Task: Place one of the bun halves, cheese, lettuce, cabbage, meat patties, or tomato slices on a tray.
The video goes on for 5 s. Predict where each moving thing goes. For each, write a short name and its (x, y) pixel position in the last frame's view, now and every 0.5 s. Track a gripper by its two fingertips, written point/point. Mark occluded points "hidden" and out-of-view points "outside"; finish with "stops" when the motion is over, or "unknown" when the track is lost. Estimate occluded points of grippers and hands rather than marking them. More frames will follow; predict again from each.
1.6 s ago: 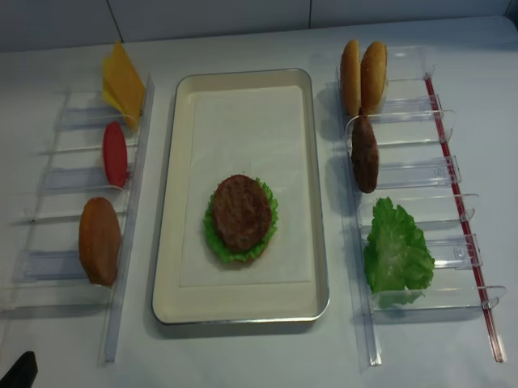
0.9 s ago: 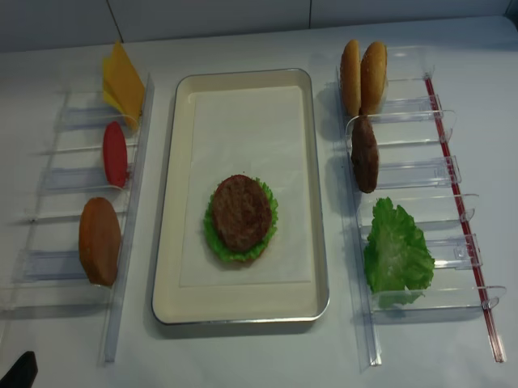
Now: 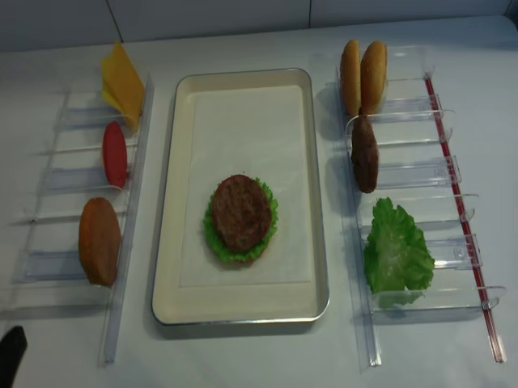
orange-yellow cheese slice: (125, 84) (125, 84) (125, 84) (125, 84) (125, 84) (125, 84) (126, 85) (115, 99) (101, 118) (120, 170) (178, 172)
black gripper: (20, 327)/(12, 386) (46, 223)/(39, 270) (72, 119)/(65, 152) (98, 37)/(91, 58) (121, 43)/(114, 62) (131, 50)/(123, 69) (130, 47)/(118, 69) (115, 73)/(105, 88) (94, 109)/(89, 114) (107, 171)/(103, 175) (168, 167)/(164, 171)

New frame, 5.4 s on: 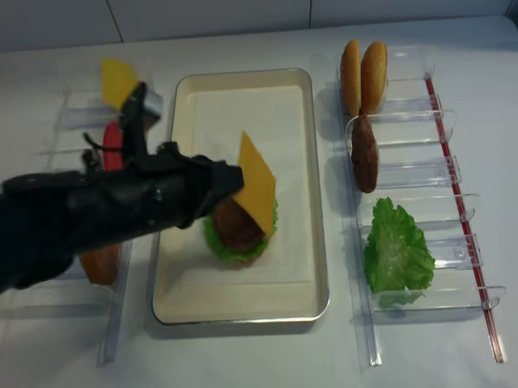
orange-yellow cheese slice: (255, 185) (252, 197) (244, 196) (242, 209) stops
black gripper: (241, 178)/(237, 182) (232, 191)/(228, 196) (221, 192)/(218, 197) (219, 207)/(216, 212) (232, 209)/(207, 197) (224, 199)/(201, 183) (184, 159)/(165, 135) (122, 157)/(109, 144) (73, 228)/(65, 257) (31, 296)/(25, 358) (33, 335)/(29, 376)

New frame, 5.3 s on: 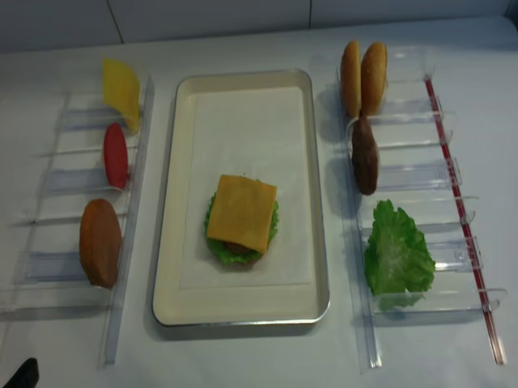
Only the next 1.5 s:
black gripper: (34, 360)/(31, 386) (31, 353)/(28, 386) stops

